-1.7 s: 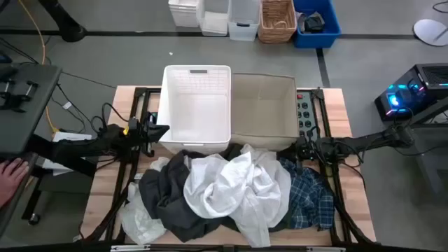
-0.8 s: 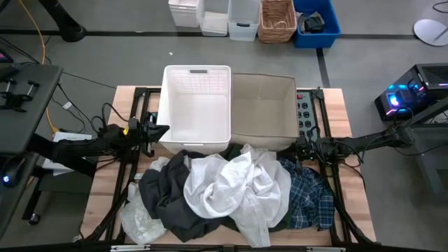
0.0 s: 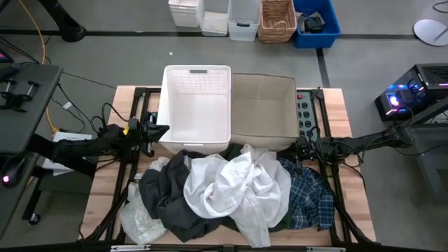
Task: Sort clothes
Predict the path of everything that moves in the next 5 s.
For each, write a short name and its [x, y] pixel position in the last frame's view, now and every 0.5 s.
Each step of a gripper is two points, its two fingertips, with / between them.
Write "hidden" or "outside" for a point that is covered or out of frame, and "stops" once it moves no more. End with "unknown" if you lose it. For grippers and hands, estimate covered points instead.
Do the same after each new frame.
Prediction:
white shirt: [242, 190] [242, 190] [242, 190] [242, 190] [242, 190] [242, 190] [242, 185] [241, 177] [254, 123] [270, 72] [263, 104]
right gripper: [277, 153]/[277, 156] [277, 153]/[277, 156] [277, 153]/[277, 156] [277, 149]/[277, 152] [285, 151]/[285, 154] [258, 158]/[262, 169] [241, 155]/[246, 168] [248, 147]/[251, 154] [270, 103]/[271, 106] [286, 65]/[285, 69] [268, 99]/[268, 102]

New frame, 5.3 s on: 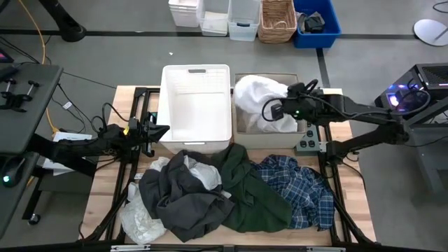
dark green garment: [249, 192] [249, 192] [249, 192] [235, 180] [222, 168] [210, 132] [207, 89] [204, 116] [211, 116] stops
right gripper: [270, 102]/[270, 105] [272, 97]/[274, 115] [249, 160]/[256, 179] [240, 139]/[244, 152] [230, 118]/[231, 125] [223, 70]/[223, 73] [208, 48]/[207, 51] [185, 111]/[186, 117] [198, 114]/[204, 128] [215, 100]/[214, 117] [236, 85]/[228, 101]

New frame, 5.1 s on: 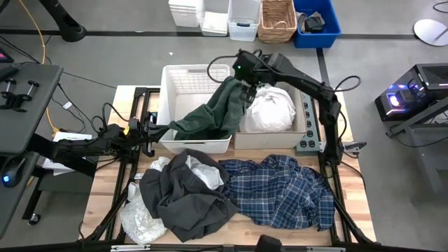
dark green garment: [212, 116] [212, 116] [209, 118] [207, 119] [206, 120] stops
right gripper: [240, 83]/[232, 98] [238, 92]/[233, 104] [227, 87]/[226, 91] [225, 92]/[223, 100] [222, 98]/[220, 110] [224, 111]/[223, 126] [249, 158]/[256, 173] [270, 194]/[283, 209] [272, 191]/[284, 203] [275, 192]/[279, 197] [274, 199]/[277, 202]

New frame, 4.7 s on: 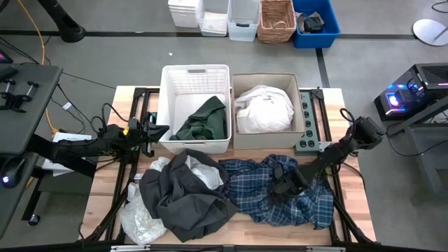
blue plaid shirt: [280, 190] [273, 196] [231, 127] [203, 93] [198, 95] [199, 100] stops
dark gray garment: [188, 197] [188, 197] [190, 195] [191, 195] [191, 195] [191, 195] [191, 195] [191, 195] [190, 192] [218, 152] [250, 103]
right gripper: [277, 189]/[279, 193] [273, 206]/[275, 209] [240, 114]/[240, 118] [208, 71]/[208, 74] [196, 84]/[195, 91] [201, 111]/[200, 125] [201, 146]/[205, 164] [190, 184]/[196, 198] [190, 194]/[193, 201] [254, 126]/[255, 129] [268, 82]/[268, 86]

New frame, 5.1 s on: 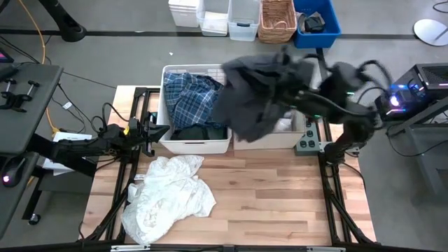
dark gray garment: [255, 94] [183, 99] [196, 93] [200, 96] [196, 108] stops
crinkled white garment: [167, 198] [167, 198] [167, 198] [167, 198] [167, 198] [167, 198] [167, 198] [167, 198] [167, 198] [193, 197] [218, 199]
small white cloth with tag: hidden hidden hidden hidden hidden hidden hidden hidden hidden [174, 193] [198, 200]
right gripper: [267, 77]/[266, 80] [213, 48]/[211, 51] [217, 41]/[216, 45] [208, 55]/[207, 59] [191, 90]/[191, 95] [194, 110]/[194, 115] [203, 94]/[203, 112] [178, 178]/[183, 195] [174, 183]/[178, 200] [192, 195]/[193, 199] [226, 192]/[227, 195]

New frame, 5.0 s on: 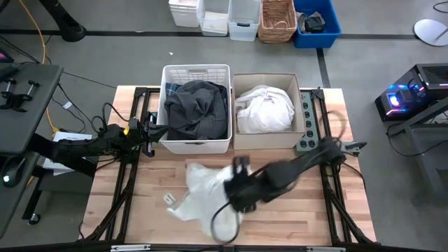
crinkled white garment: [218, 199] [261, 134] [303, 70] [295, 81] [285, 91] [271, 106] stops
right gripper: [226, 192]/[227, 195] [264, 121]/[264, 124] [302, 50]/[301, 53] [311, 56]/[310, 60] [308, 71]/[308, 75] [267, 103]/[267, 106] [264, 112]/[266, 120] [248, 135]/[251, 148] [232, 159]/[236, 175] [214, 182]/[222, 199] [203, 195]/[211, 206]

